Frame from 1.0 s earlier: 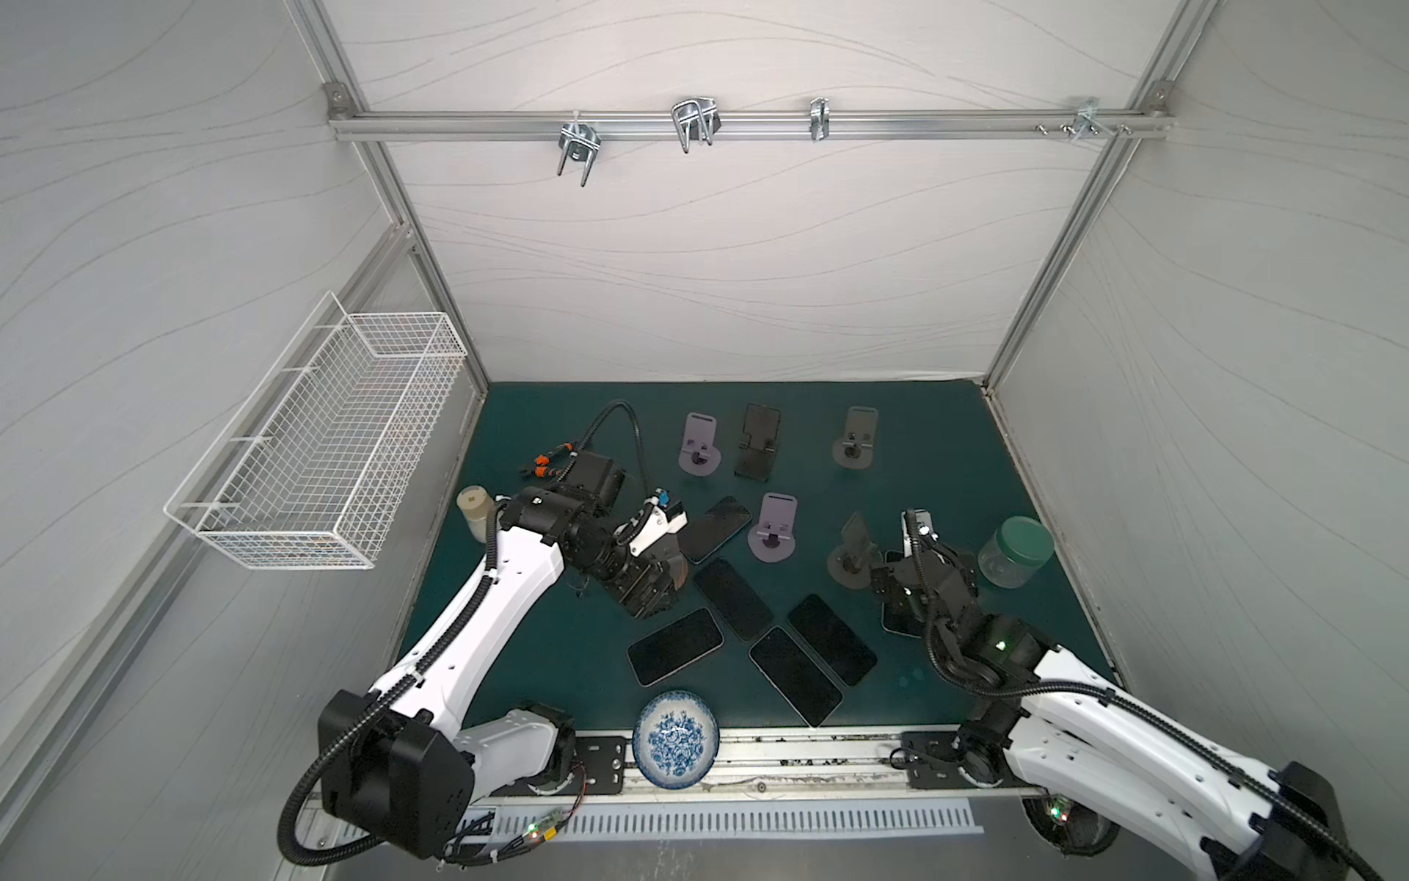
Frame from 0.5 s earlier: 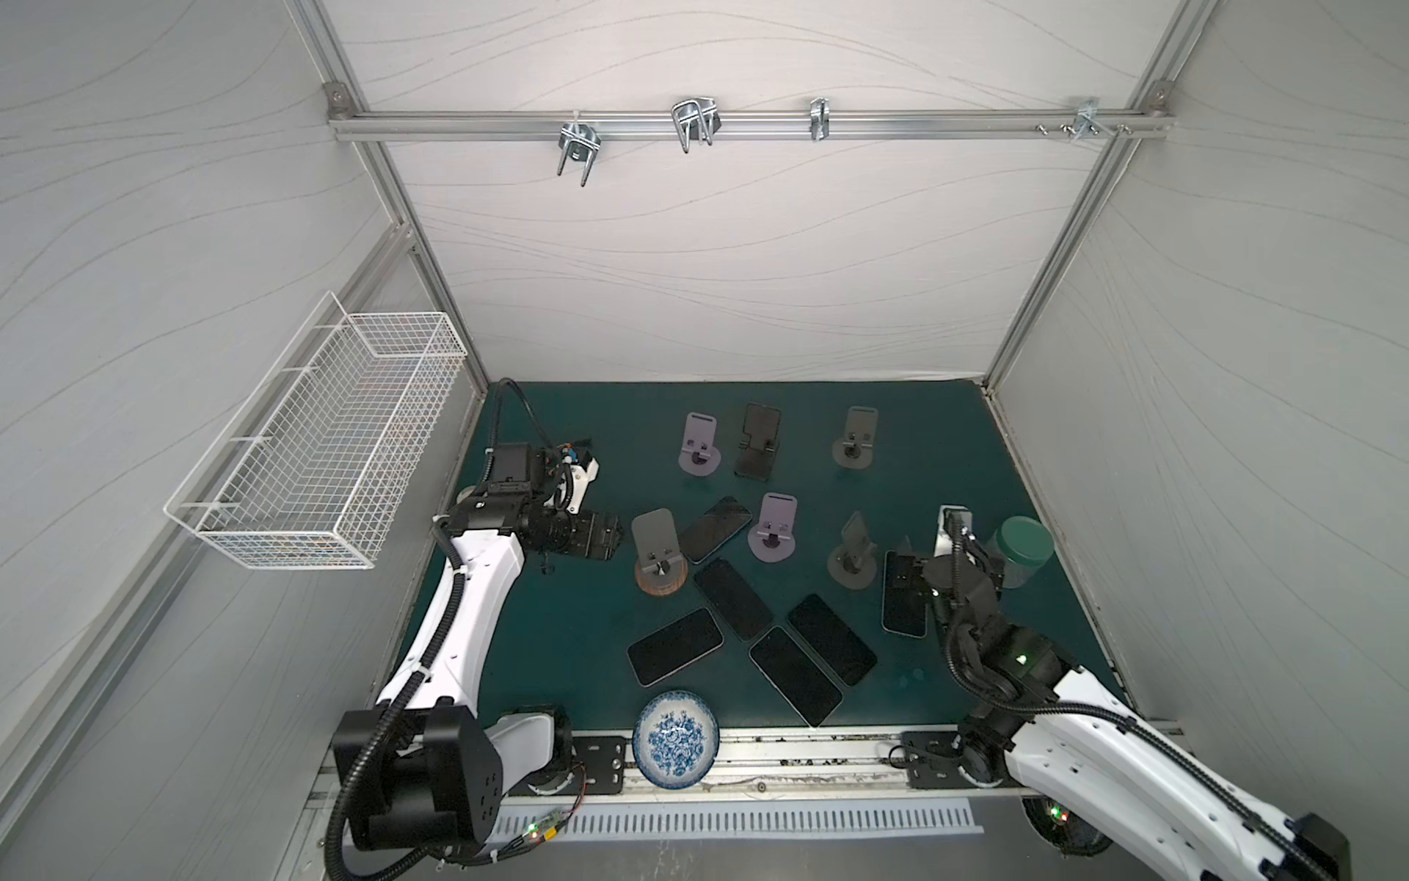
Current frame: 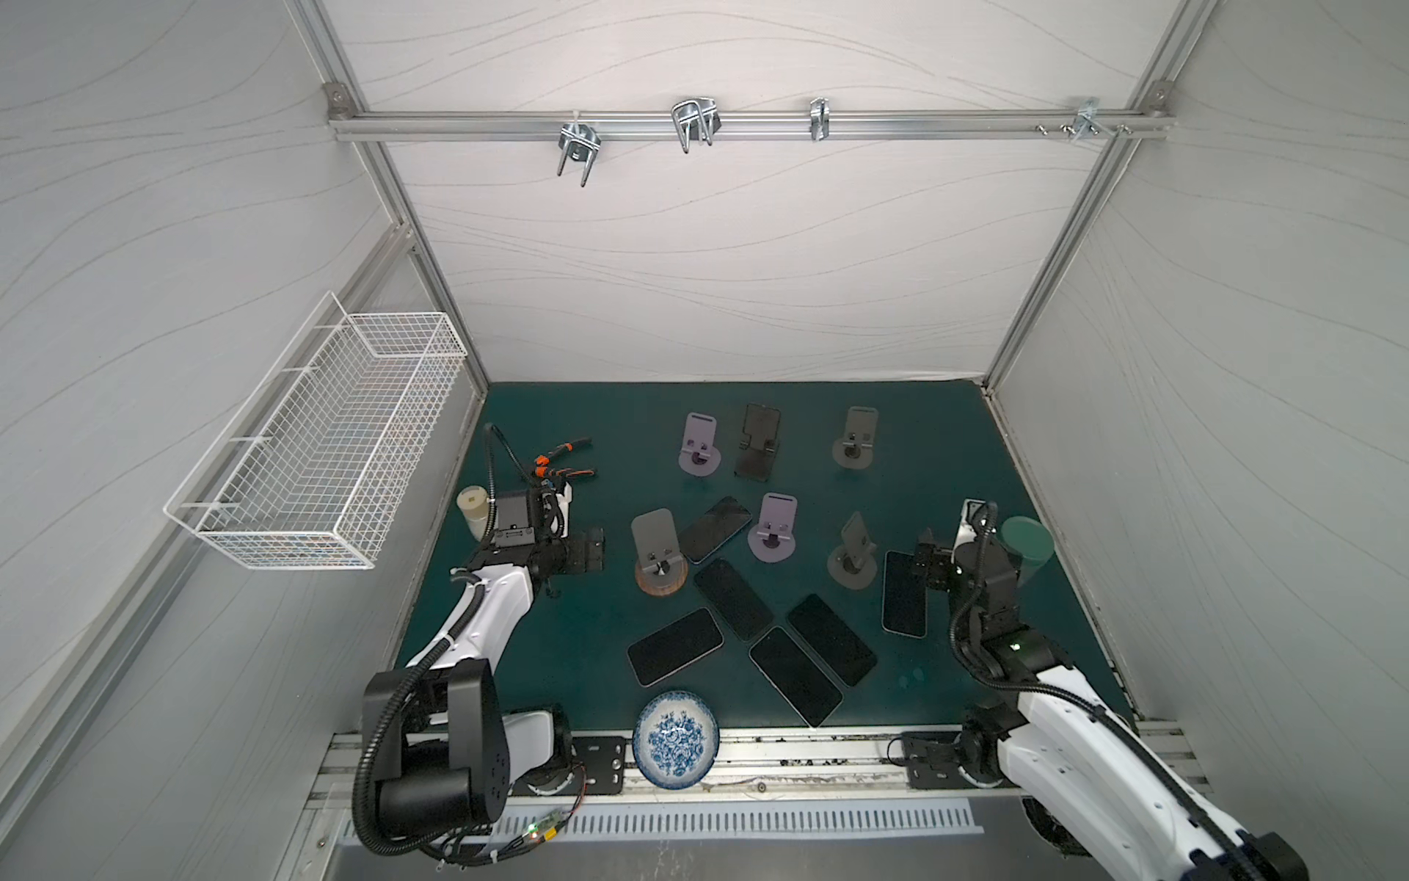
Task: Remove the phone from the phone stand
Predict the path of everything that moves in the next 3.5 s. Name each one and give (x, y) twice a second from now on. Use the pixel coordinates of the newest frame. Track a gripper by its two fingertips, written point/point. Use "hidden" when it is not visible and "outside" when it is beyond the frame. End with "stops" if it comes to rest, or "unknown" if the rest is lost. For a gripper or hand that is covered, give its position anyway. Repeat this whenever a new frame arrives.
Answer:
left gripper: (603, 533)/(601, 568) (603, 516)/(604, 549) (615, 515)/(617, 543) stops
right gripper: (918, 542)/(914, 575) (912, 537)/(909, 569) (902, 513)/(900, 541) (889, 506)/(887, 533) stops

